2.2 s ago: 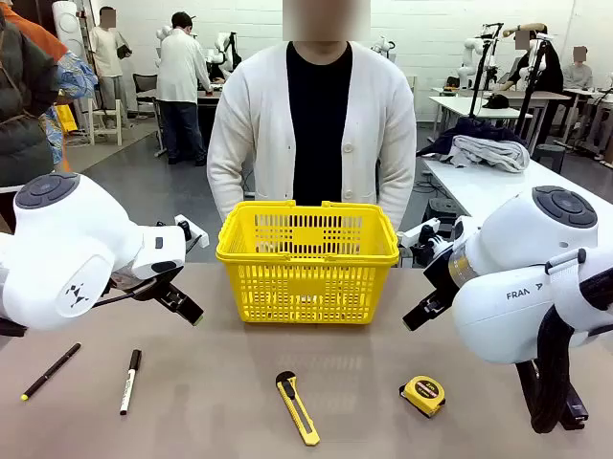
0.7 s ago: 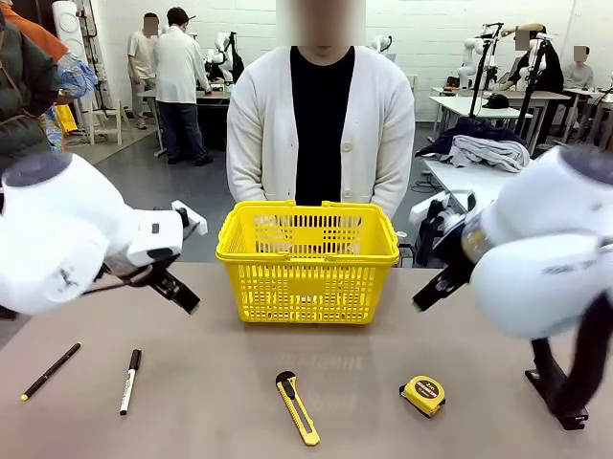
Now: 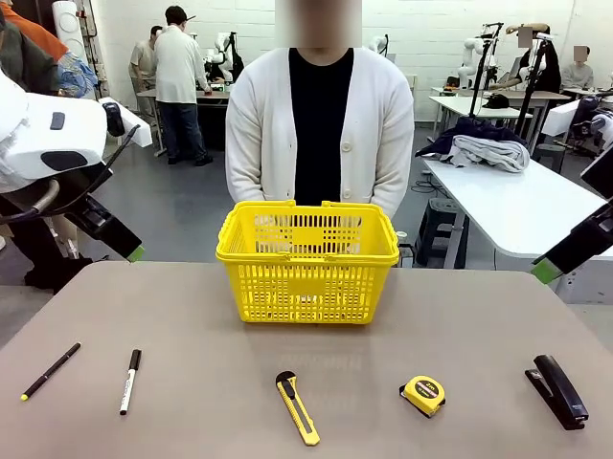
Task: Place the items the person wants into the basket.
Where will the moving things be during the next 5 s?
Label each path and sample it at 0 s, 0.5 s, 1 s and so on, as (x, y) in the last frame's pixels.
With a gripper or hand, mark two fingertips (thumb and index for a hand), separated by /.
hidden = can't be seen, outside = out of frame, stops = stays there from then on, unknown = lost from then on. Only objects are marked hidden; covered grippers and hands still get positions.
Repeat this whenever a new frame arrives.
person's hand: outside outside outside outside outside outside outside (221, 230)/(219, 246) (170, 261)/(150, 286) (106, 300)/(64, 336) (124, 293)/(80, 322)
robot's left gripper: (137, 255)/(98, 224) (139, 260)/(101, 229) (64, 223)/(57, 220) outside outside stops
robot's right gripper: (579, 248)/(539, 276) (577, 247)/(537, 276) (599, 264)/(585, 265) outside outside outside stops

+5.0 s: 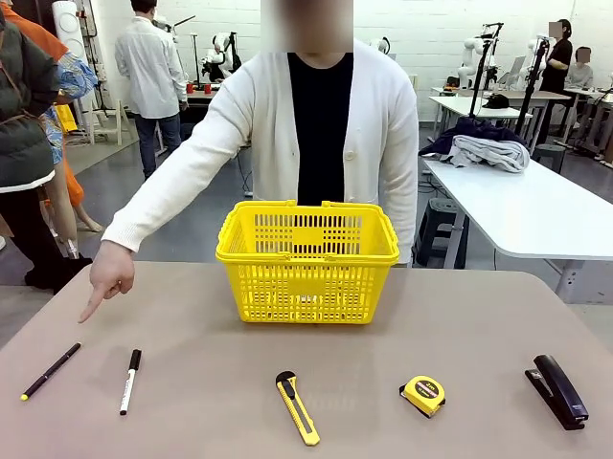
black pen with yellow ends: (51, 371) (51, 371) (51, 371) (51, 371) (51, 371) (51, 371) (51, 371) (51, 371) (49, 371) (46, 370) (41, 358)
person's hand: (124, 293)/(80, 322) (125, 295)/(81, 325) (128, 297)/(84, 327) (131, 295)/(88, 323) (171, 273)/(146, 294) (220, 246)/(219, 257) outside outside outside outside outside
robot's left gripper: outside outside outside (43, 311)/(14, 295) (52, 312)/(22, 297) (63, 336)/(37, 318) (77, 358)/(49, 339) (74, 362)/(45, 343) (70, 365)/(50, 352) (64, 363)/(58, 359) (62, 362)/(59, 360)

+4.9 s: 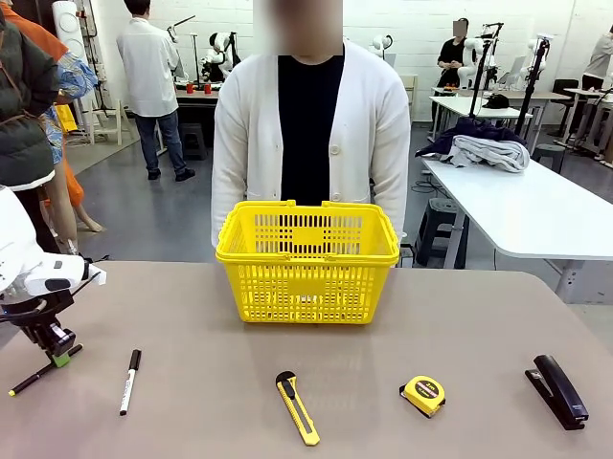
black pen with yellow ends: (46, 370) (23, 312) (2, 212) (59, 193) (117, 173) (179, 162) (251, 186) (274, 225) (273, 240) (272, 256) (277, 276)
robot's left gripper: (62, 362)/(59, 360) (46, 319)/(43, 316) outside outside (19, 210)/(18, 206) (189, 162)/(191, 159) (263, 191)/(265, 189) (287, 227)/(288, 224) (285, 242)/(285, 239) (282, 263)/(282, 258) (291, 266)/(292, 256)

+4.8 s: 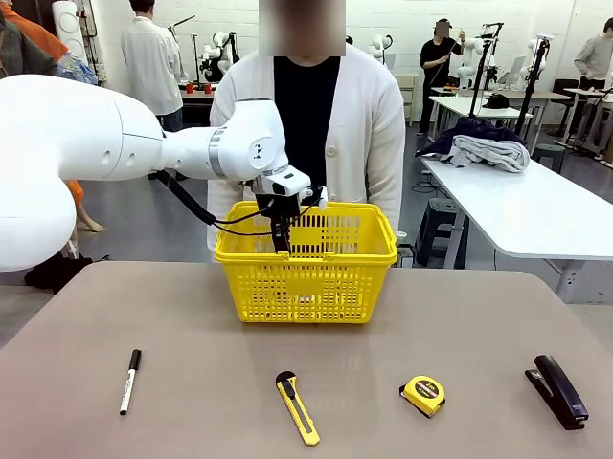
black pen with yellow ends: (273, 263) (284, 295) stops
robot's left gripper: (285, 267)/(285, 249) (293, 268)/(294, 252) (292, 267)/(294, 248) (285, 249)/(288, 229) (200, 200)/(208, 179) (67, 226)/(82, 201) (36, 234)/(49, 210) (41, 234)/(55, 210) (1, 220)/(30, 200) outside outside

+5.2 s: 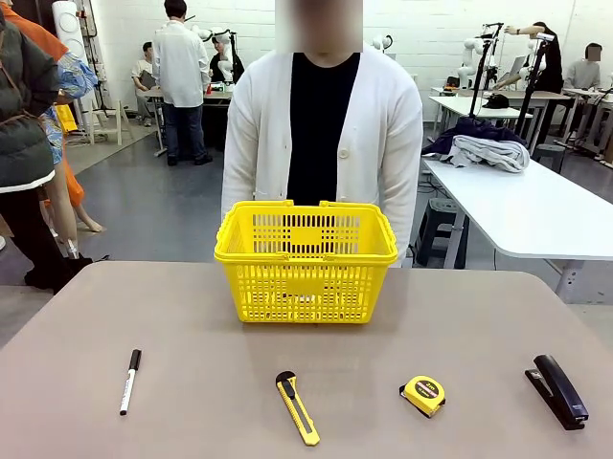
person's hand: outside (224, 233)/(219, 247) (171, 294)/(143, 325) (170, 308)/(139, 345) (176, 296)/(145, 330) (176, 297)/(144, 331) (178, 298)/(147, 330) (179, 299)/(147, 331) (180, 299)/(149, 333) (223, 237)/(218, 250) outside
robot's left gripper: outside outside outside outside outside outside (35, 249)/(24, 237) (104, 300)/(74, 292) (131, 318)/(96, 309) (130, 316)/(94, 308) (141, 336)/(99, 328)

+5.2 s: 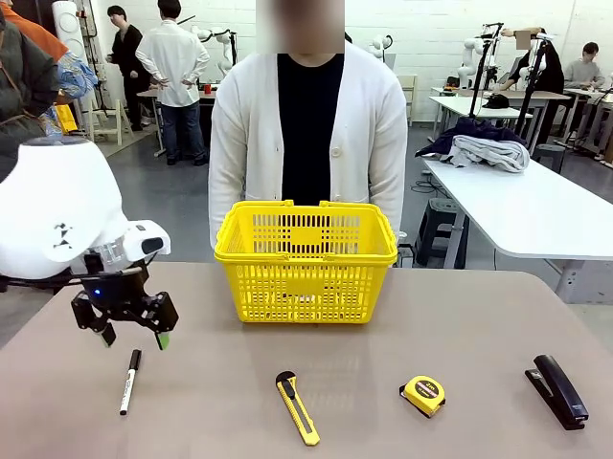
white marker with black cap: (130, 382) (130, 382) (130, 382) (130, 382) (130, 382) (124, 373) (93, 332) (61, 290) (45, 269) (49, 275) (49, 274)
robot's left gripper: (159, 344)/(112, 340) (166, 362)/(116, 367) (165, 370)/(114, 377) (162, 372)/(111, 380) (154, 375)/(122, 380) (140, 377)/(130, 378) (138, 377)/(131, 378) (109, 315)/(102, 314) (57, 262)/(50, 262) (63, 271)/(56, 270) (63, 270)/(56, 269)

